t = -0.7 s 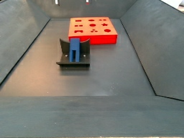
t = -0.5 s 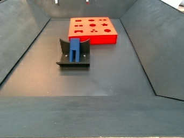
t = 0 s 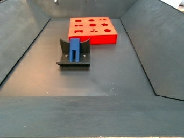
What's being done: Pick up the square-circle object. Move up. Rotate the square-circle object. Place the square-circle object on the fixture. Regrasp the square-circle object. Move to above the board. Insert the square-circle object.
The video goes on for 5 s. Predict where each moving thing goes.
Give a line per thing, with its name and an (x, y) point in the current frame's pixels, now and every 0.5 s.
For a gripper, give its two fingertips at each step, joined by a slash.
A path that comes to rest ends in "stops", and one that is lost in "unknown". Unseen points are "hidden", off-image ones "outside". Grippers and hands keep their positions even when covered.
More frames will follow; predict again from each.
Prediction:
blue two-pronged square-circle peg: (74, 50) (74, 50) (74, 50) (75, 49) (71, 44) (61, 27) (50, 7) hidden hidden hidden hidden
gripper: (60, 4)/(86, 2) (63, 19)/(87, 17) (65, 35)/(87, 33) (66, 46)/(86, 44) (67, 43)/(77, 42) (56, 26)/(67, 24) (44, 5)/(56, 4) outside outside outside outside

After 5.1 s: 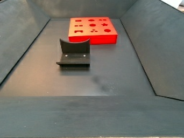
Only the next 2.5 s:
blue two-pronged square-circle peg: hidden hidden (100, 2) (101, 5) (101, 8) (104, 10)
gripper: outside outside outside (97, 6)/(103, 5) (98, 7)/(104, 6) (100, 9)/(107, 9)

